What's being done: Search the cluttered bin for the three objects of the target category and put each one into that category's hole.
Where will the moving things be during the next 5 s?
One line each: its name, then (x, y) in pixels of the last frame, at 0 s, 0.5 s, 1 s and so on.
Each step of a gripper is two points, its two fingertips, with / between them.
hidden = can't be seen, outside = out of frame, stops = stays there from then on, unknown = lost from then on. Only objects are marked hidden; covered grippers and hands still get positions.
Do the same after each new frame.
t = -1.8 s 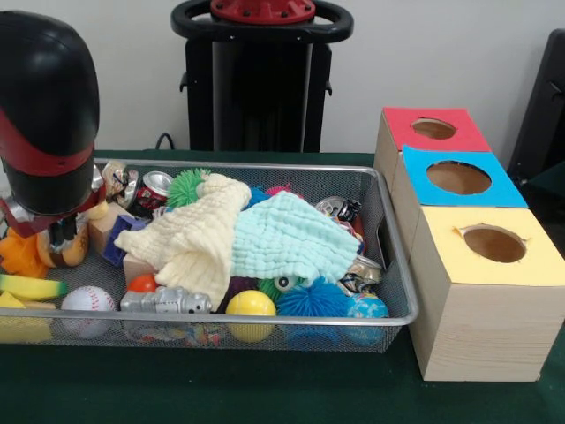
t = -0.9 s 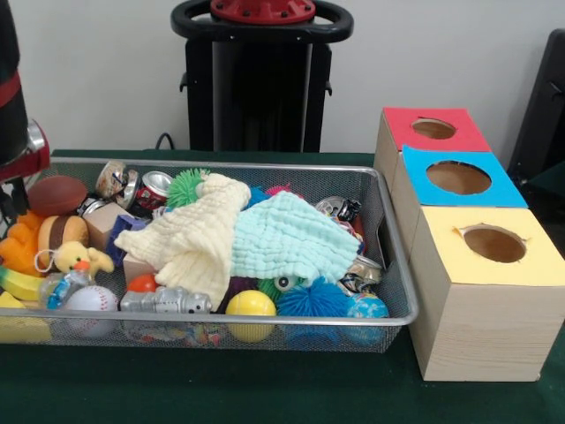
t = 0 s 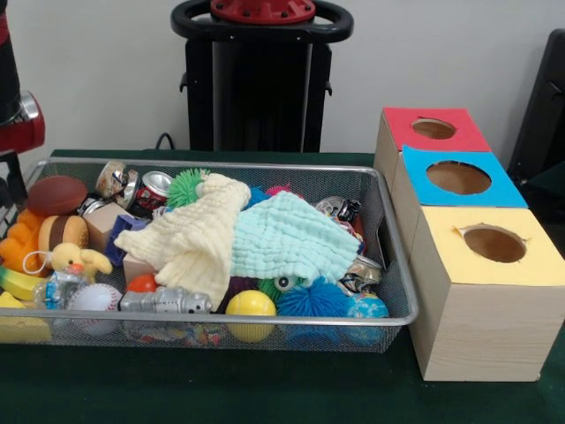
gripper: (8, 203)/(8, 203) (23, 245)/(23, 245) (43, 255)/(43, 255) (46, 263)/(46, 263) (52, 261)/(30, 271) (62, 258)/(28, 274) (63, 261)/(29, 276) (61, 275)/(27, 290) (68, 280)/(35, 296) stops

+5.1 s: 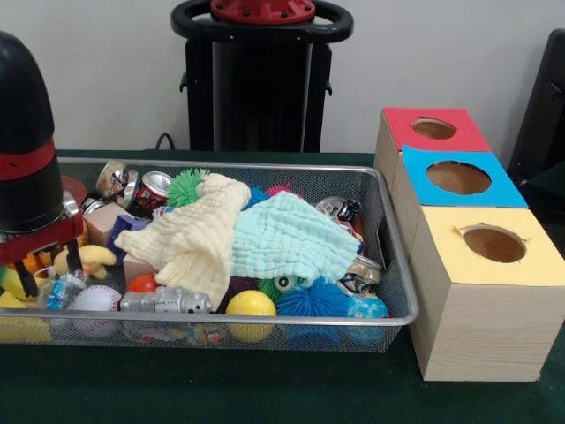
gripper: (70, 281)/(37, 297) (71, 281)/(38, 297) (75, 270)/(42, 287) (78, 269)/(44, 285) (90, 271)/(56, 289) (101, 273)/(67, 291) (106, 275)/(73, 293) (100, 274)/(67, 291) (92, 270)/(58, 287) (91, 269)/(57, 287) (87, 271)/(54, 288)

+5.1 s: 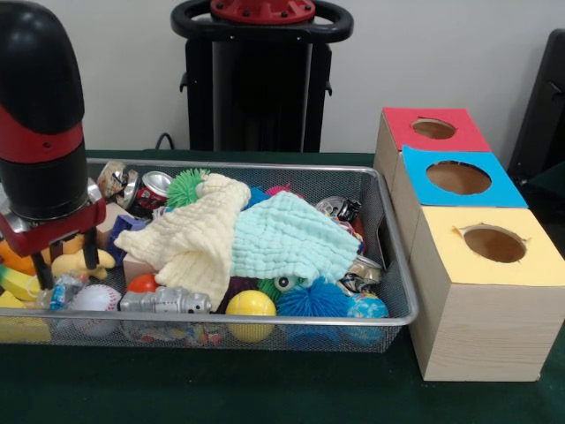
crushed clear plastic bottle: (61, 292) (58, 292) (56, 292) (56, 292) (57, 291) (59, 293) (63, 291) (73, 290) (69, 288) (56, 282) (53, 282)
yellow plush duck: (83, 264) (82, 264) (82, 264) (82, 264) (87, 263) (87, 264) (89, 264) (90, 261) stops
gripper: (85, 272)/(52, 289) (75, 274)/(43, 290) (69, 277)/(37, 293) (70, 278)/(38, 294) (70, 299)/(37, 315) (70, 304)/(36, 320) (63, 315)/(58, 317) (74, 319)/(74, 319) (70, 315)/(70, 315) (57, 286)/(57, 286) (45, 251)/(45, 251)

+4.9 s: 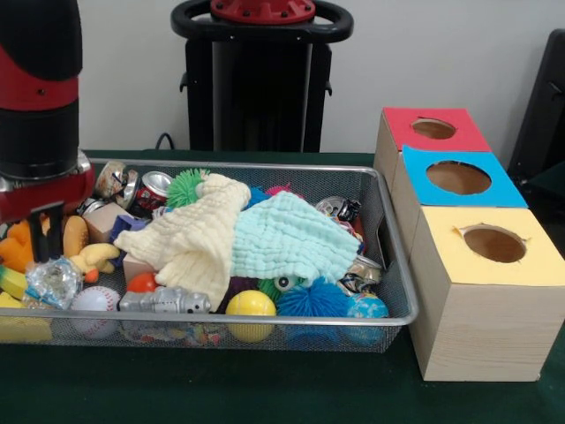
gripper: (46, 261)/(46, 261) (45, 251)/(45, 251) (79, 274)/(79, 274) (102, 272)/(73, 287) (72, 267)/(44, 281) (45, 265)/(15, 279) (42, 267)/(12, 280) (40, 266)/(9, 279) (41, 260)/(9, 272) (51, 256)/(18, 268) (68, 266)/(35, 279)

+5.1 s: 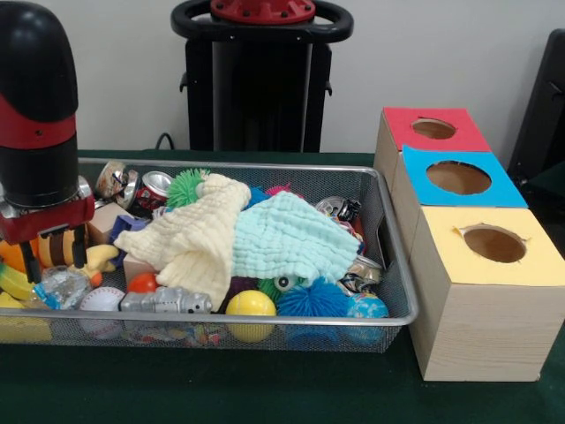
white baseball: (103, 313) (103, 313) (104, 313) (104, 313) (104, 313) (104, 313) (105, 313) (107, 313) (110, 312) (112, 312) (115, 312)
silver toy robot: (166, 303) (166, 303) (166, 303) (166, 303) (166, 303) (166, 303) (168, 303) (170, 303) (173, 303) (176, 303) (180, 302)
gripper: (73, 270)/(39, 283) (72, 270)/(39, 283) (69, 274)/(35, 287) (69, 274)/(35, 287) (69, 274)/(35, 287) (68, 275)/(36, 287) (63, 276)/(38, 285) (62, 276)/(39, 285) (43, 284)/(43, 284) (39, 291)/(39, 291) (48, 300)/(48, 300)

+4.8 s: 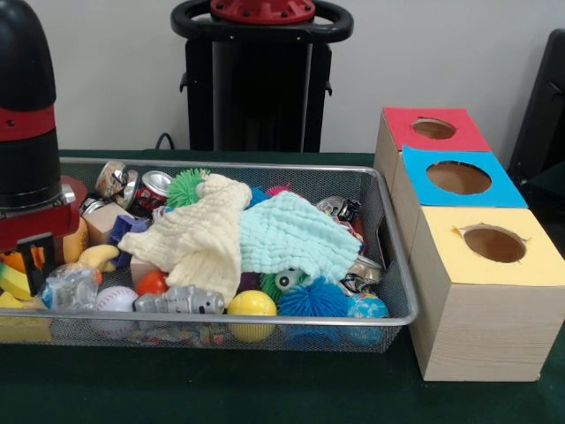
crushed clear plastic bottle: (70, 290) (71, 290) (61, 288) (45, 286) stops
white baseball: (116, 312) (115, 312) (106, 309) (92, 304) stops
gripper: (43, 296)/(43, 296) (50, 300)/(50, 300) (46, 292)/(46, 292) (47, 248)/(47, 248) (47, 215)/(47, 215) (89, 255)/(89, 255) (111, 263)/(111, 263) (92, 255)/(92, 255) (91, 256)/(90, 257) (100, 248)/(76, 264) (100, 248)/(76, 265)

